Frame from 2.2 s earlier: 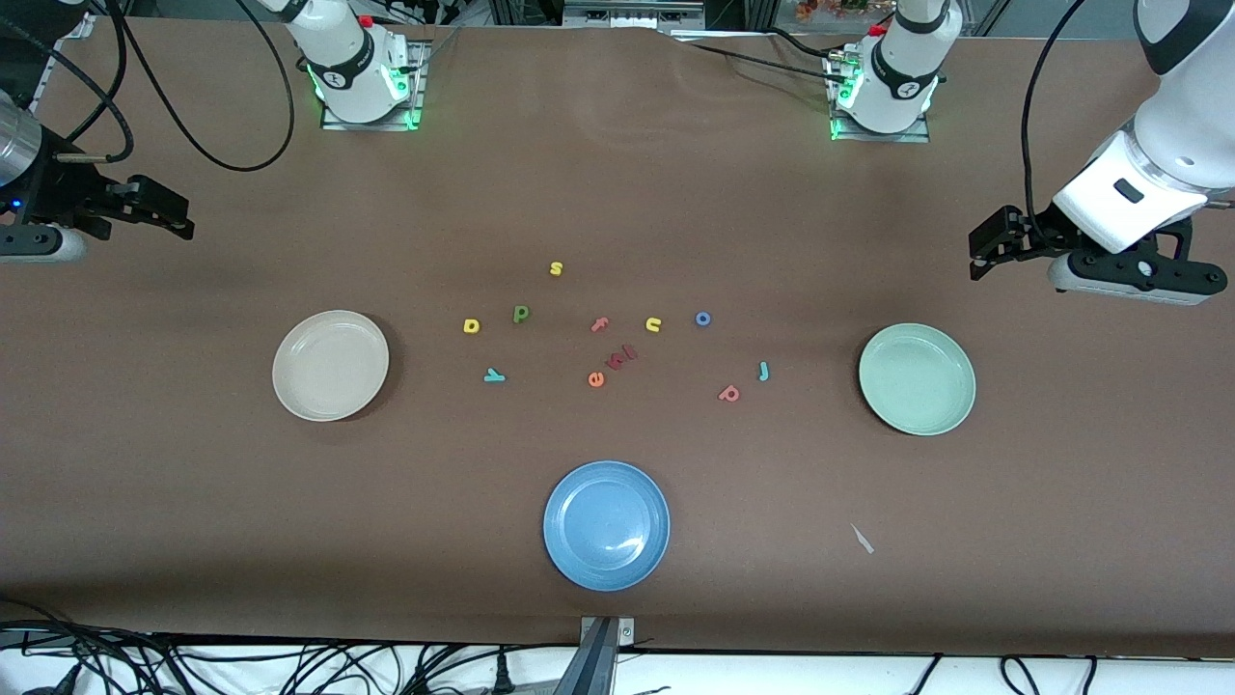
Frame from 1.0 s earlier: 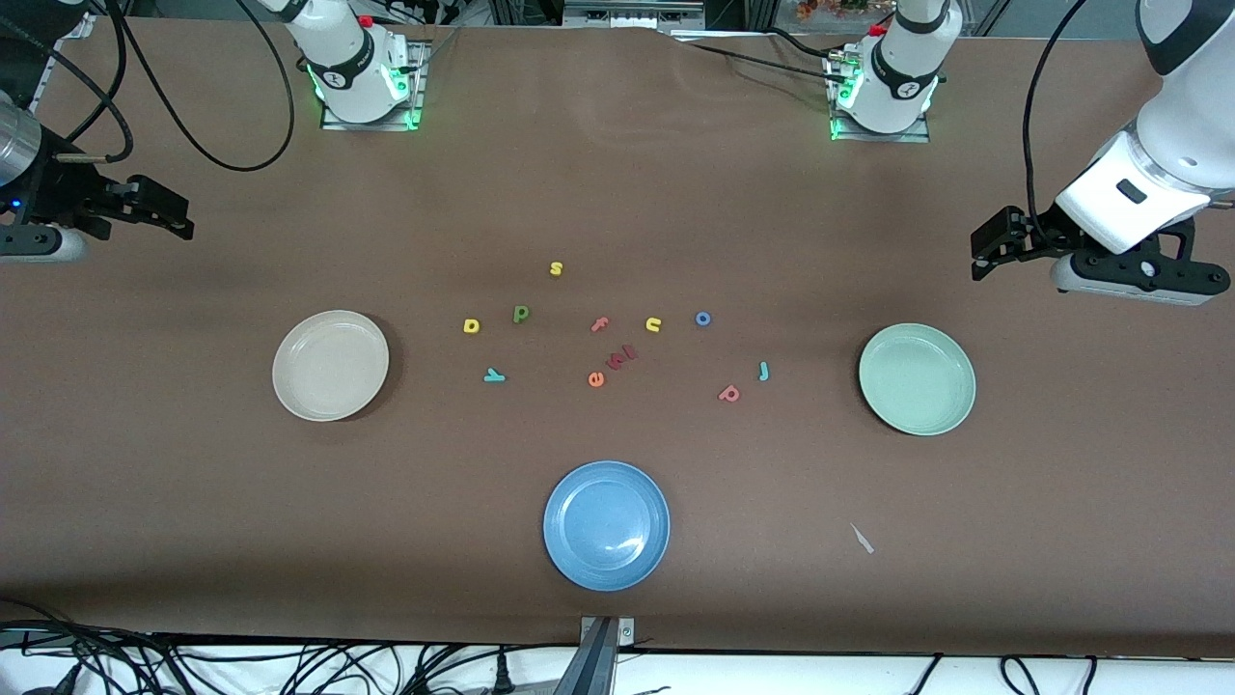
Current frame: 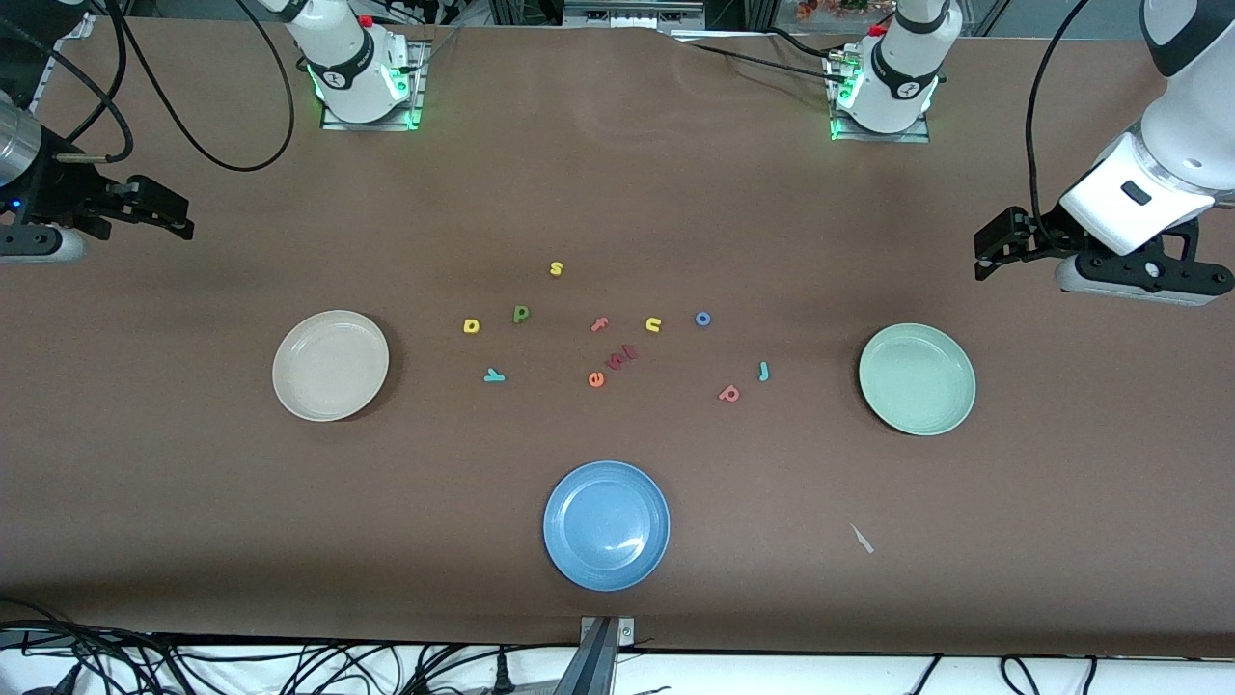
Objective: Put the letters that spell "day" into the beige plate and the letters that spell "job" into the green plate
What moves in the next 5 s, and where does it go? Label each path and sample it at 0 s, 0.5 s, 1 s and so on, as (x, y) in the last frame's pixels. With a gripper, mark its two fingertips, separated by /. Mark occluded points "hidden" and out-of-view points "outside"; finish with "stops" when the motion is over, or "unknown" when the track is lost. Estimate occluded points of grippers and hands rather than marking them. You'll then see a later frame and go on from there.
robot's left gripper: (978, 274)/(1056, 284) (978, 274)/(1056, 284) (978, 274)/(1056, 284) (978, 274)/(1056, 284) (978, 274)/(1056, 284) (977, 273)/(1055, 283) (980, 280)/(1056, 289) (972, 287)/(1047, 296) (946, 295)/(1018, 306) (873, 293)/(941, 306) (838, 334)/(901, 344)
robot's right gripper: (114, 234)/(189, 233) (114, 234)/(189, 234) (156, 253)/(226, 251) (167, 259)/(237, 256) (202, 275)/(268, 270) (254, 276)/(315, 267) (296, 276)/(357, 269) (336, 297)/(396, 293) (366, 314)/(422, 312) (379, 324)/(433, 323) (416, 318)/(466, 319)

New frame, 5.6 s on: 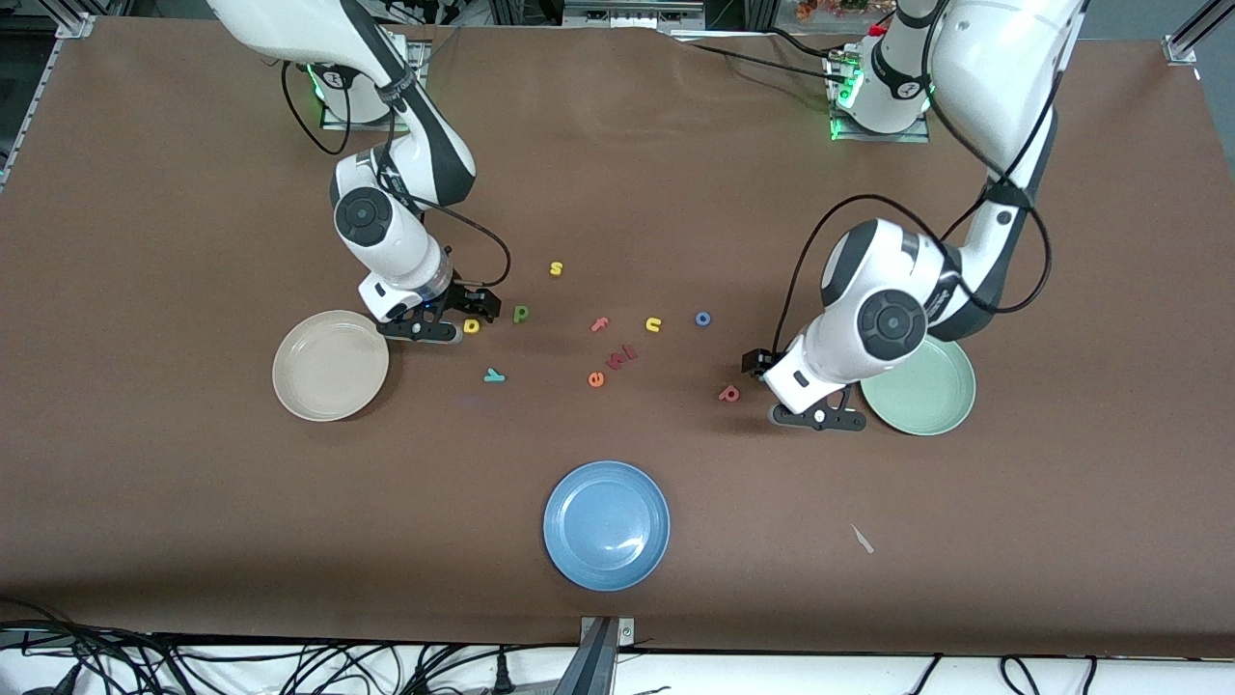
yellow letter d: (471, 326) (471, 326) (471, 326) (471, 326) (471, 326) (470, 326) (469, 326) (458, 331) (441, 339) (422, 346) (388, 355)
robot's left gripper: (753, 371)/(807, 377) (746, 384)/(793, 388) (743, 378)/(788, 381) (748, 369)/(781, 371) (751, 364)/(779, 365) (757, 362)/(769, 362) (760, 362)/(764, 362) (763, 367)/(767, 367) (843, 372)/(847, 372) (944, 370)/(948, 370) (913, 371)/(917, 371)
robot's right gripper: (442, 314)/(488, 319) (454, 322)/(498, 325) (449, 326)/(491, 328) (453, 328)/(487, 330) (456, 330)/(482, 331) (456, 330)/(481, 331) (460, 331)/(478, 332) (462, 331)/(477, 331) (462, 330)/(476, 331) (418, 347)/(434, 346) (355, 362)/(371, 358)

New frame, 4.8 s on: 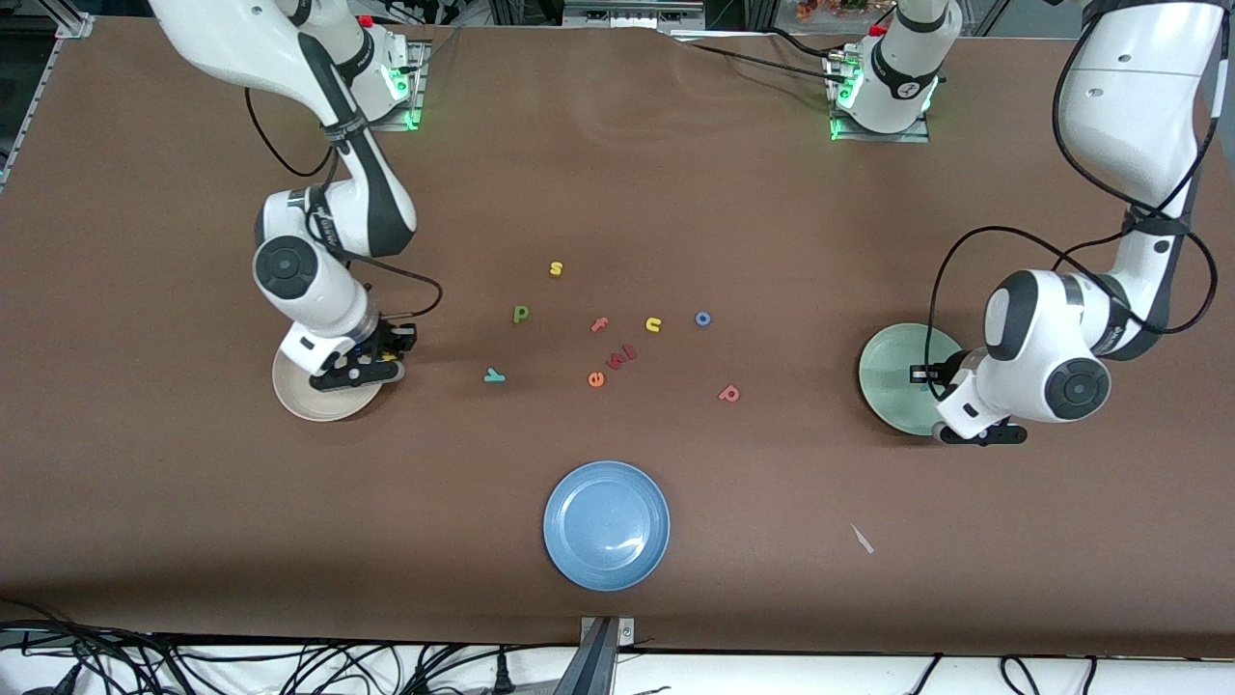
yellow letter d: (388, 355) hidden (328, 361) stops
robot's left gripper: (921, 370)/(925, 370) (907, 372)/(920, 371) (894, 384)/(945, 385) (811, 377)/(867, 383) (749, 393)/(803, 401) (686, 381)/(736, 395) (697, 372)/(745, 391) (703, 381)/(739, 400) (713, 388)/(730, 397) (730, 385)/(743, 391) (780, 365)/(793, 372)
robot's right gripper: (383, 357)/(398, 355) (329, 363)/(344, 358) (318, 368)/(361, 351) (377, 369)/(424, 344) (421, 378)/(459, 341) (449, 395)/(478, 353) (463, 407)/(488, 363) (475, 404)/(495, 365) (479, 401)/(497, 366) (487, 394)/(500, 369) (490, 391)/(499, 374)

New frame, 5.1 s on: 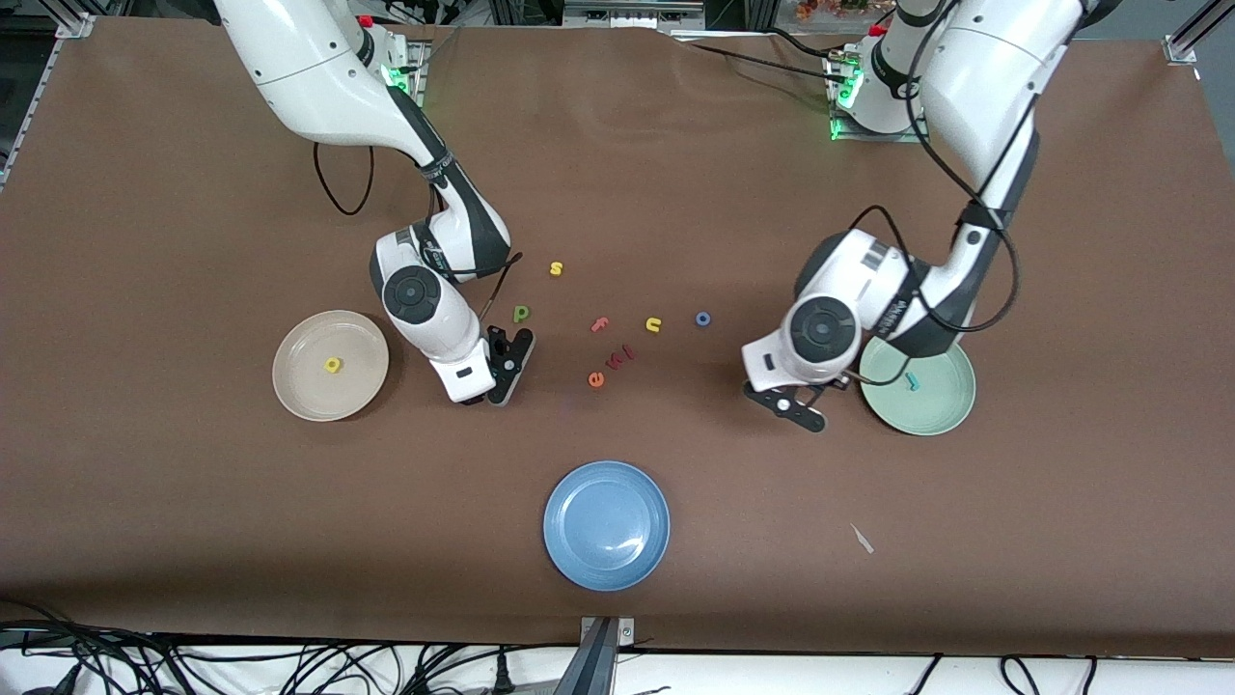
robot's left gripper: (794, 366)/(807, 372) (860, 363)/(873, 370) (868, 366)/(880, 374) (863, 359)/(897, 382) (827, 333)/(876, 359) (738, 316)/(791, 326) (708, 326)/(760, 331) (699, 327)/(751, 332) stops
robot's right gripper: (490, 391)/(498, 374) (492, 388)/(496, 379) (492, 387)/(496, 380) (492, 385)/(496, 378) (486, 369)/(491, 363) (453, 359)/(460, 356) (366, 370)/(373, 368) (326, 371)/(334, 370) (334, 366)/(373, 360) (402, 343)/(454, 347) (456, 323)/(505, 336)

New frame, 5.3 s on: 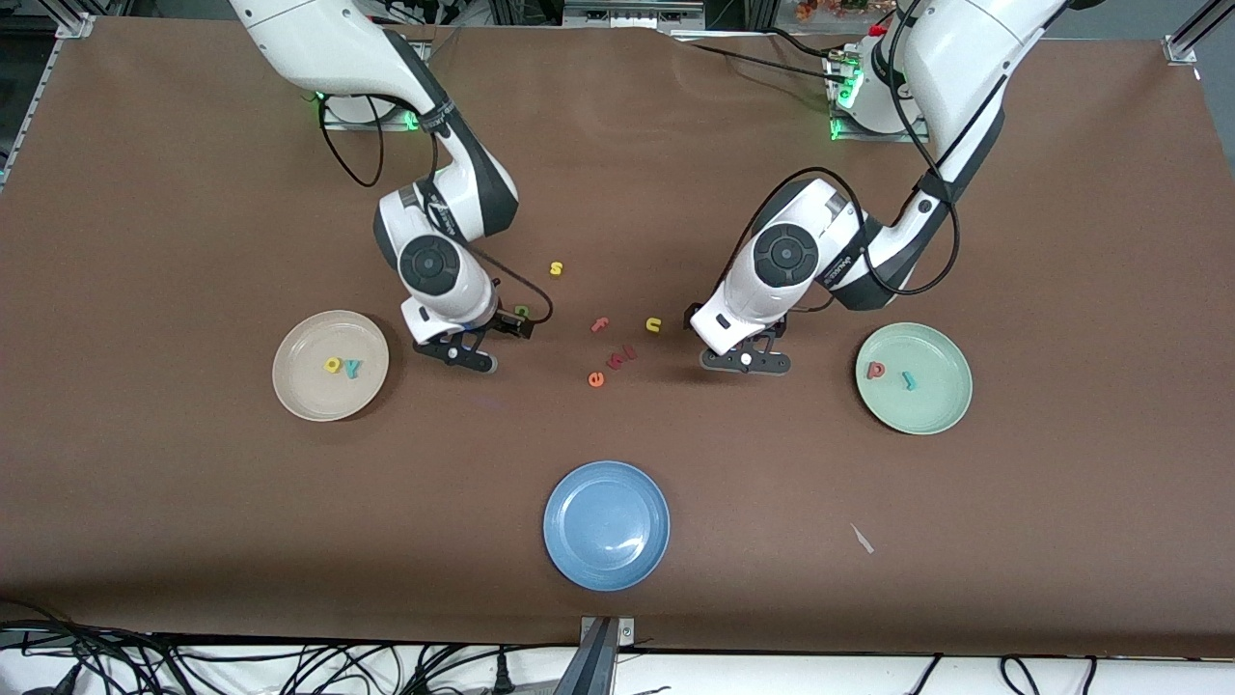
green letter a: (521, 313) (521, 313) (521, 313) (521, 313) (519, 314) (517, 315) (496, 319) (449, 330) (404, 339) (366, 342) (349, 344)
robot's left gripper: (698, 331)/(750, 335) (698, 332)/(750, 336) (687, 332)/(736, 333) (661, 323)/(706, 321) (666, 318)/(707, 316) (674, 317)/(711, 316) (683, 323)/(717, 323) (686, 317)/(718, 316) (693, 312)/(707, 312) stops
robot's right gripper: (470, 318)/(517, 333) (492, 304)/(536, 318) (497, 306)/(530, 316) (505, 306)/(531, 313) (508, 307)/(528, 313) (511, 309)/(525, 313) (513, 311)/(527, 315) (464, 324)/(479, 326) (390, 333)/(407, 331) (340, 337)/(356, 333) (317, 344)/(367, 331)

